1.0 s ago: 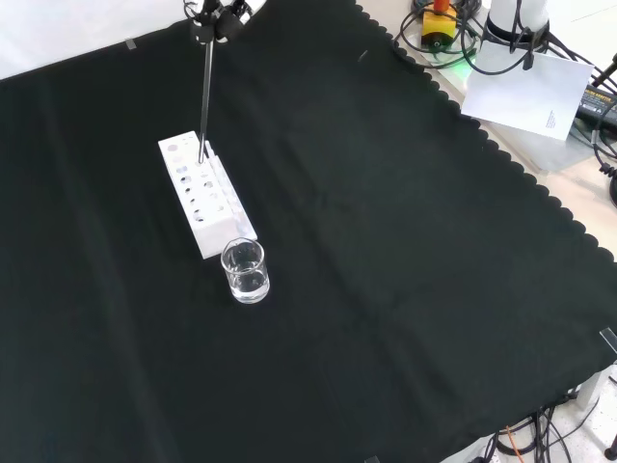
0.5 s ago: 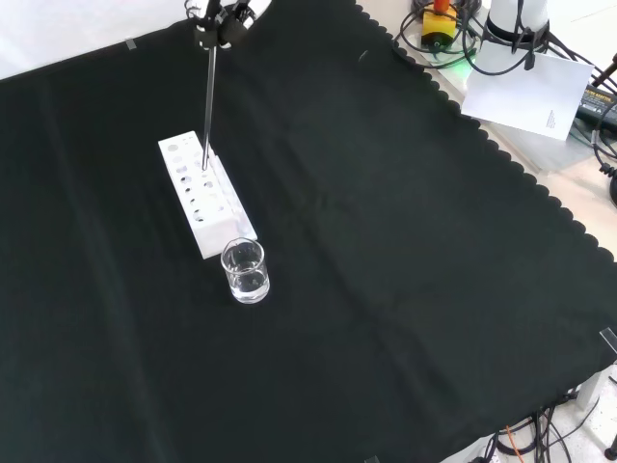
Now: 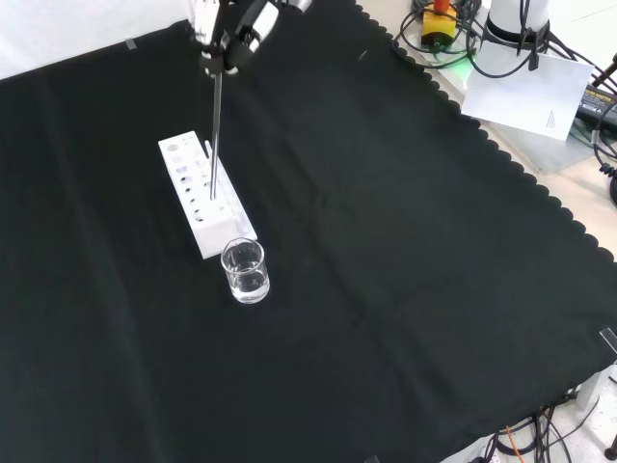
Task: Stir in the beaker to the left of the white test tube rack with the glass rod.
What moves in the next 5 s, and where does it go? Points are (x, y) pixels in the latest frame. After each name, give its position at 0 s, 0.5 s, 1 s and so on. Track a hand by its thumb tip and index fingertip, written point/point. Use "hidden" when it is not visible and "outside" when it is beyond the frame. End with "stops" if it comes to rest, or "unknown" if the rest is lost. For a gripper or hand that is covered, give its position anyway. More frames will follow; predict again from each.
glass stirring rod: (216, 130) (241, 183) (247, 207) (251, 218) (249, 231) (241, 233) (239, 224) (254, 228) (248, 237) (242, 228) (238, 215)
five-fingered robot hand: (228, 67)/(214, 70) (250, 120)/(238, 126) (254, 148)/(241, 155) (257, 164)/(245, 171) (255, 177)/(242, 185) (245, 181)/(231, 189) (243, 175)/(230, 182) (260, 180)/(247, 187) (253, 184)/(240, 192) (246, 175)/(233, 182) (240, 162)/(228, 169)

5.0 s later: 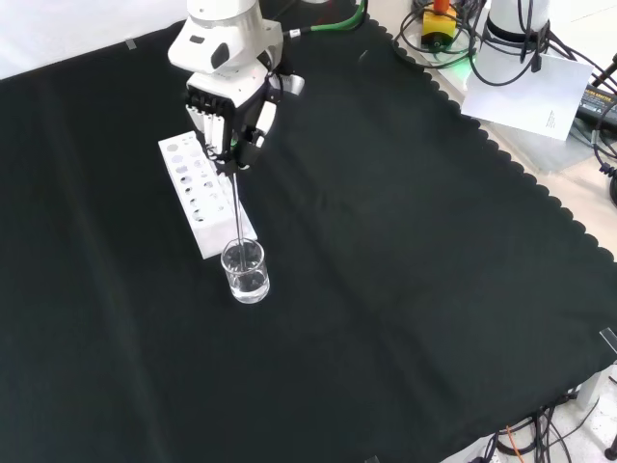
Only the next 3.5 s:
glass stirring rod: (238, 215) (238, 221) (239, 226) (246, 230) (256, 232) (244, 238) (240, 234) (252, 232)
five-fingered robot hand: (240, 162)/(228, 169) (241, 169)/(228, 176) (242, 175)/(229, 183) (250, 180)/(237, 187) (262, 183)/(249, 190) (250, 187)/(237, 195) (246, 184)/(233, 192) (259, 182)/(245, 190)

